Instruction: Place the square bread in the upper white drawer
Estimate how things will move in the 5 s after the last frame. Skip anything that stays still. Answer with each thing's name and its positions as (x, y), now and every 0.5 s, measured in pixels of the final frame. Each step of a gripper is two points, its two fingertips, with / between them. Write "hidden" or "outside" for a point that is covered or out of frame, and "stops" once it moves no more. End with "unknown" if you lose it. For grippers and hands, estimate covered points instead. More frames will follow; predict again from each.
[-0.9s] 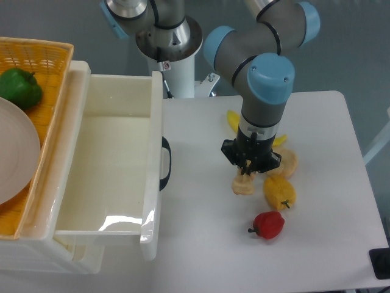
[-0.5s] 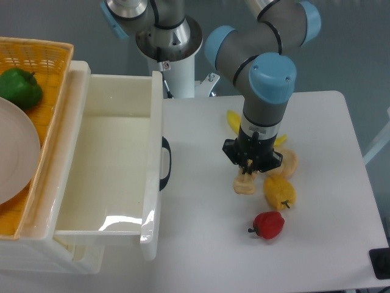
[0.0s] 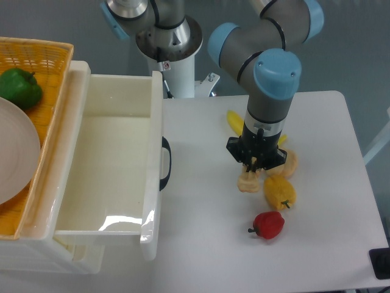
square bread: (249, 178) (245, 173) (237, 164) (222, 151) (204, 135) (171, 131) (148, 137) (135, 142) (125, 146) (133, 147) (128, 152)
gripper: (251, 172)/(251, 172) (249, 171)/(248, 170) (239, 159)/(238, 159) (223, 147)/(222, 147) (208, 134)/(205, 134) (174, 128)/(166, 127) (153, 136)/(135, 133) (134, 143)/(112, 138) (131, 147)/(102, 140) (139, 147)/(98, 137) (133, 153)/(92, 142)

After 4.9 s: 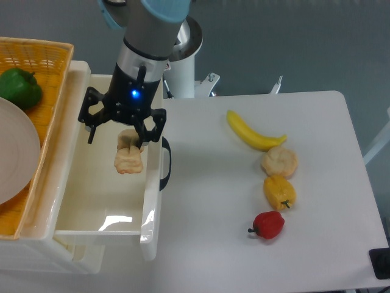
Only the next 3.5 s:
square bread: (129, 152) (126, 155) (125, 157) (126, 157) (132, 159) (139, 161) (128, 192) (92, 191)
gripper: (133, 151)/(92, 141) (130, 157)/(87, 145) (130, 157)/(86, 146) (131, 158)/(87, 146) (139, 158)/(95, 148) (152, 157)/(108, 149) (149, 151)/(104, 142) (145, 151)/(99, 141)

